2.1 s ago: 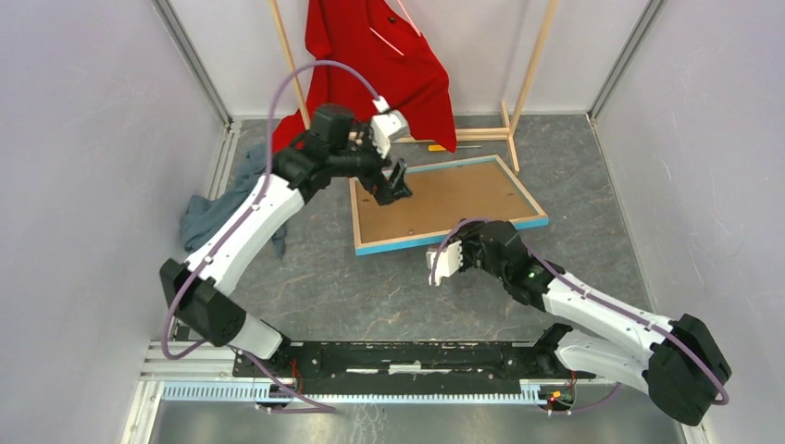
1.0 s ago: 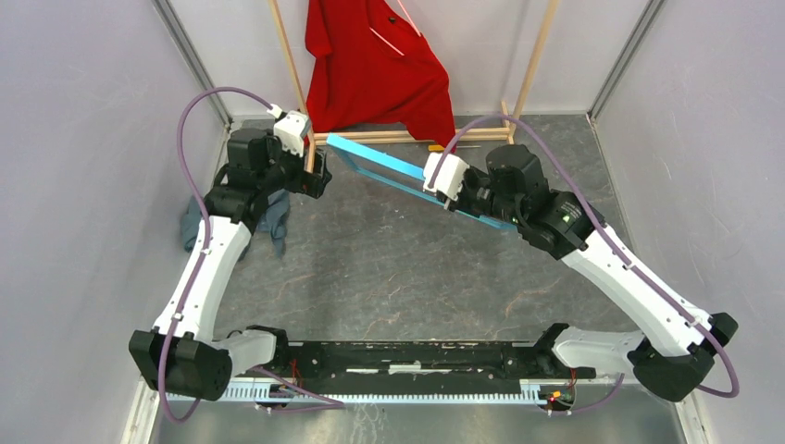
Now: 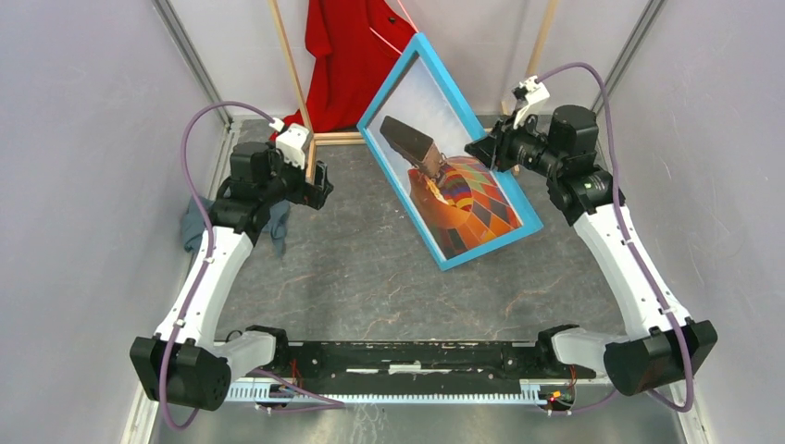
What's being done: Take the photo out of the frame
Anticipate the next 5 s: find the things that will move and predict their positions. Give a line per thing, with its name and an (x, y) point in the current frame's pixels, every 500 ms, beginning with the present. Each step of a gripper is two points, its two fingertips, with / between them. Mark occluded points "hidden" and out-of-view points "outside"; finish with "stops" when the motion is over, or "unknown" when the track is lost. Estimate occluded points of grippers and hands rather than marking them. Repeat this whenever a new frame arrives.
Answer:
blue picture frame: (448, 157) (458, 187) (469, 216) (478, 241) (484, 246) (485, 249) (488, 250) (508, 255) (518, 255) stops
hot-air balloon photo: (446, 166) (455, 193) (463, 220) (470, 244) (474, 248) (476, 251) (478, 251) (497, 256) (505, 256) stops
brown backing board: hidden hidden hidden (475, 244) (480, 248) (481, 250) (483, 250) (502, 255) (509, 255) stops
clear cover sheet: (446, 166) (455, 193) (463, 220) (470, 244) (474, 248) (476, 251) (478, 251) (497, 256) (505, 256) stops
robot's left gripper: (300, 172)/(331, 185) (311, 174)/(339, 188) (334, 189)/(358, 199) (372, 214)/(394, 226) (385, 227)/(408, 238) (400, 230)/(421, 242) (416, 232)/(436, 245) (435, 239)/(456, 252) (445, 236)/(466, 245) (444, 236)/(462, 243) (444, 238)/(455, 242)
robot's right gripper: (467, 145)/(473, 142) (495, 166)/(499, 167) (514, 216)/(518, 219) (521, 239)/(525, 242) (529, 248)/(534, 250) (540, 247)/(554, 251) (550, 247)/(566, 251) (559, 247)/(576, 251) (566, 245)/(590, 247) (565, 251)/(584, 251) (570, 250)/(576, 250)

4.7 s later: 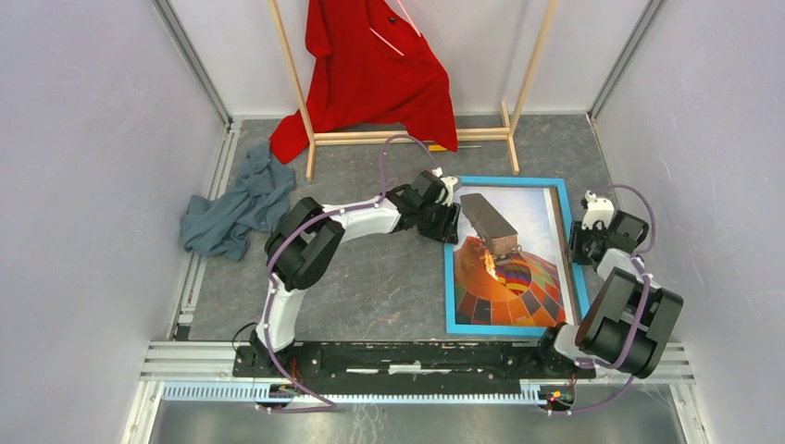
blue picture frame: (515, 255) (514, 253) (507, 244) (499, 235) (486, 234) (471, 236) (455, 237) (440, 239) (424, 241) (403, 247) (389, 253)
robot's left gripper: (444, 238)/(458, 242) (444, 239)/(454, 242) (437, 234)/(447, 237) (426, 225)/(435, 228) (415, 224)/(424, 226) (399, 224)/(408, 226) (383, 228)/(392, 230) (370, 232)/(379, 233) (356, 236)/(364, 237) (339, 235)/(347, 235) (330, 225)/(337, 226)
robot's right gripper: (568, 250)/(577, 250) (569, 248)/(575, 248) (567, 232)/(573, 231) (556, 224)/(562, 222) (543, 222)/(549, 221) (526, 223)/(532, 222) (508, 224)/(513, 222) (495, 228)/(499, 225) (480, 230)/(484, 227) (461, 237)/(466, 233) (439, 249)/(443, 243)

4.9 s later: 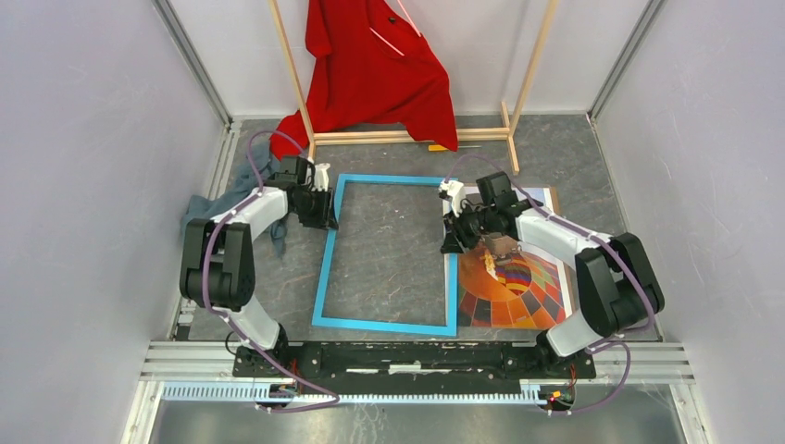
blue picture frame: (389, 253) (389, 253) (389, 253) (389, 253) (383, 250) (371, 248) (355, 251) (351, 256) stops
robot's left gripper: (330, 227)/(338, 227) (323, 222)/(336, 223) (322, 222)/(338, 223) (321, 224)/(335, 225) (319, 222)/(328, 222) (311, 220)/(316, 220) (294, 223)/(298, 222) stops
robot's right gripper: (442, 249)/(445, 244) (436, 248)/(440, 242) (459, 246)/(464, 237) (476, 254)/(482, 248) stops

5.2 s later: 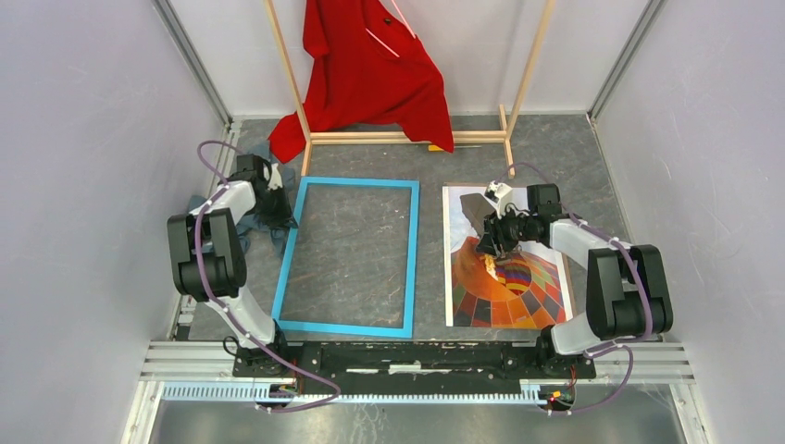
robot's left gripper: (290, 227)/(294, 226) (282, 229)/(282, 229) (293, 206)/(302, 205) (363, 188)/(385, 196) (409, 209)/(432, 220) (426, 223)/(450, 233) (437, 231)/(460, 239) (448, 235)/(468, 240) (452, 237)/(470, 241) (450, 237)/(469, 241) (436, 226)/(457, 235)
robot's right gripper: (476, 248)/(484, 241) (476, 248)/(484, 241) (477, 245)/(486, 237) (504, 234)/(519, 225) (536, 230)/(555, 227) (545, 230)/(566, 229) (549, 231)/(570, 231) (552, 240)/(573, 241) (561, 241)/(583, 245) (578, 249)/(599, 253) (572, 269)/(591, 268)

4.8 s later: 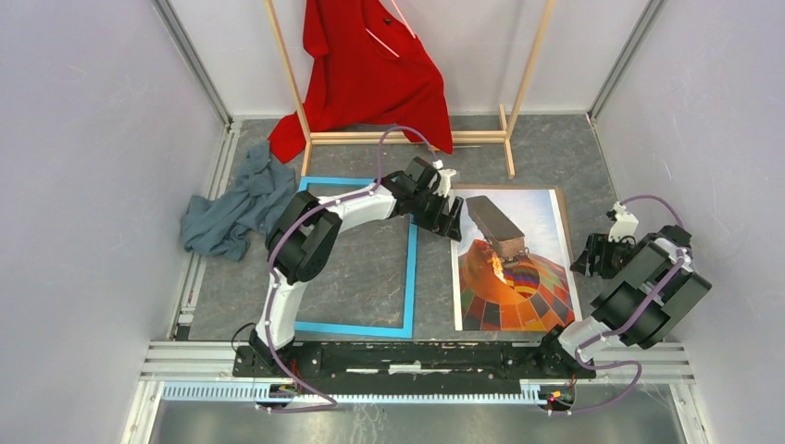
robot's left gripper: (439, 230)/(460, 239) (444, 232)/(463, 243) (460, 243)/(477, 254) (469, 244)/(486, 256) (477, 247)/(492, 259) stops
robot's right gripper: (572, 266)/(592, 267) (571, 272)/(589, 270) (571, 272)/(589, 270) (569, 275)/(586, 272) (567, 278)/(582, 275) (565, 282)/(578, 281) (566, 281)/(577, 279) (565, 281)/(574, 282) (563, 281)/(569, 282) (556, 279)/(562, 282) (552, 276)/(557, 279)

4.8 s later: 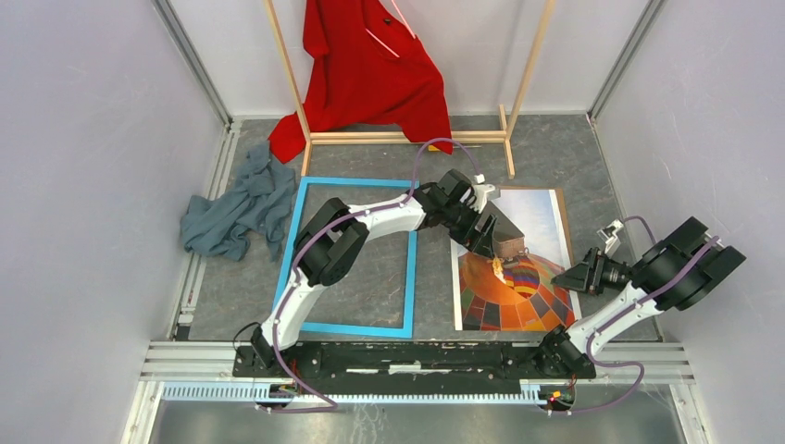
clear cover sheet: (513, 259) (510, 255) (507, 250) (505, 240) (503, 228) (501, 225) (498, 229) (496, 232) (494, 234) (494, 231) (496, 222)
robot's left gripper: (477, 247)/(493, 258) (476, 246)/(492, 258) (464, 237)/(483, 247) (439, 200)/(459, 209) (434, 216)/(453, 224) (438, 216)/(457, 226) (440, 234)/(461, 244) (442, 233)/(462, 242) (443, 233)/(463, 242) (442, 232)/(463, 241) (417, 189)/(435, 199)
robot's right gripper: (552, 278)/(557, 281) (553, 276)/(555, 277) (552, 274)/(552, 274) (559, 263)/(559, 263) (558, 245)/(558, 245) (557, 236)/(557, 236) (555, 241)/(555, 241) (542, 247)/(543, 248) (533, 252)/(534, 254) (532, 254)/(532, 254) (535, 245)/(535, 245)

